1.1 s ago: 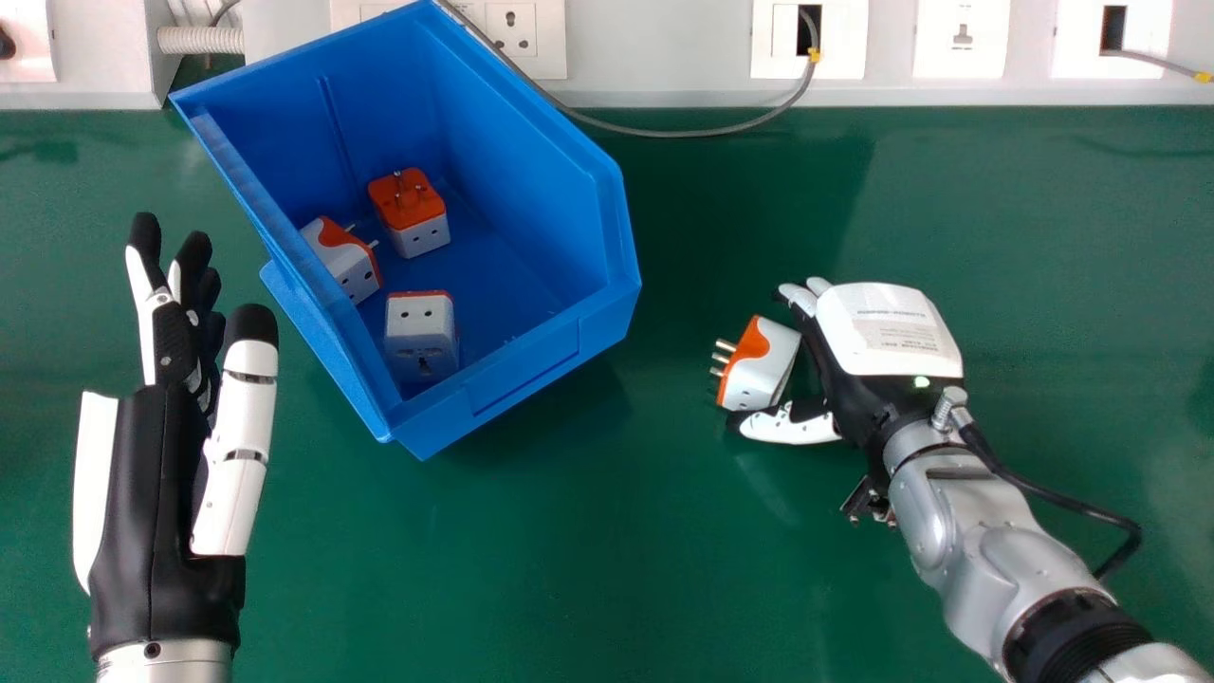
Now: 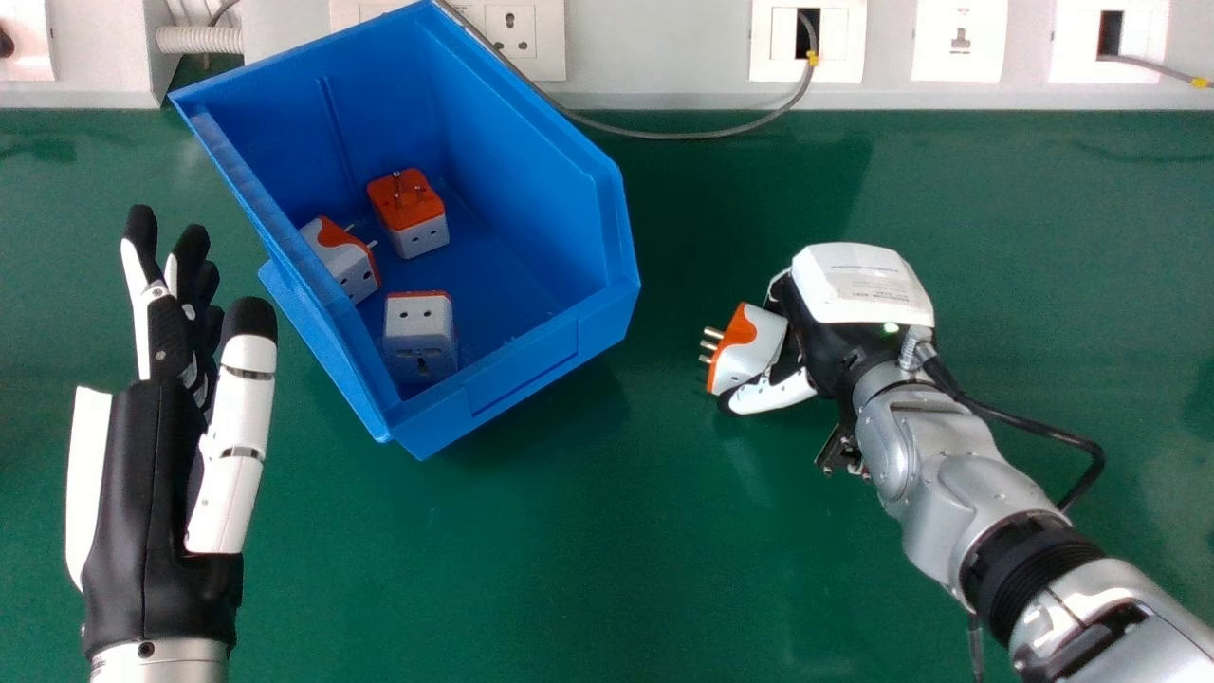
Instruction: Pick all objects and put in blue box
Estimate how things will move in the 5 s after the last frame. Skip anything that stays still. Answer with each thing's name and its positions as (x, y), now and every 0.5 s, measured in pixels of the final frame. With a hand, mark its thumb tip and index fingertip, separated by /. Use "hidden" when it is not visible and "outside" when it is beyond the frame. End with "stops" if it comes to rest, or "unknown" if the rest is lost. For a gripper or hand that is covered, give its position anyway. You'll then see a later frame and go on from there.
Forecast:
white and orange plug adapter: (746, 351) (735, 363) (721, 379) (685, 390) (540, 318) (407, 203) (377, 170) (389, 182) (401, 223) (408, 273) (408, 273)
left robot hand: (252, 307)/(140, 214) (255, 310)/(143, 220) (254, 309)/(142, 219) (251, 307)/(139, 216) (252, 313)/(141, 222) (251, 322)/(136, 232) (250, 335)/(132, 248) (255, 344)/(131, 257) (259, 348)/(133, 260) (260, 343)/(138, 254) (259, 336)/(140, 247)
right robot hand: (723, 400)/(770, 300) (720, 417)/(750, 309) (709, 442)/(734, 317) (673, 464)/(695, 317) (538, 397)/(536, 242) (417, 280)/(402, 129) (394, 241)/(376, 96) (412, 249)/(391, 110) (406, 244)/(384, 85) (375, 222)/(357, 29) (409, 247)/(418, 34)

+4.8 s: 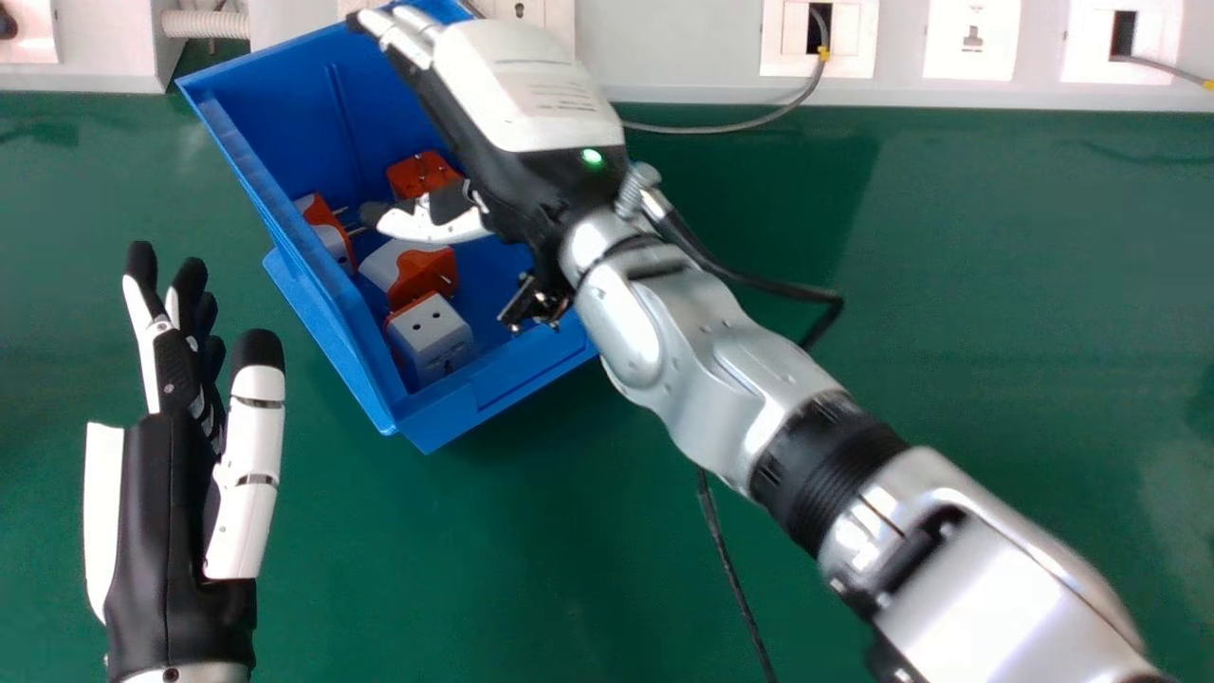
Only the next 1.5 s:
right robot hand: (366, 214)/(353, 19) (528, 282)/(567, 74) (857, 296)/(917, 181) (947, 294)/(986, 222)

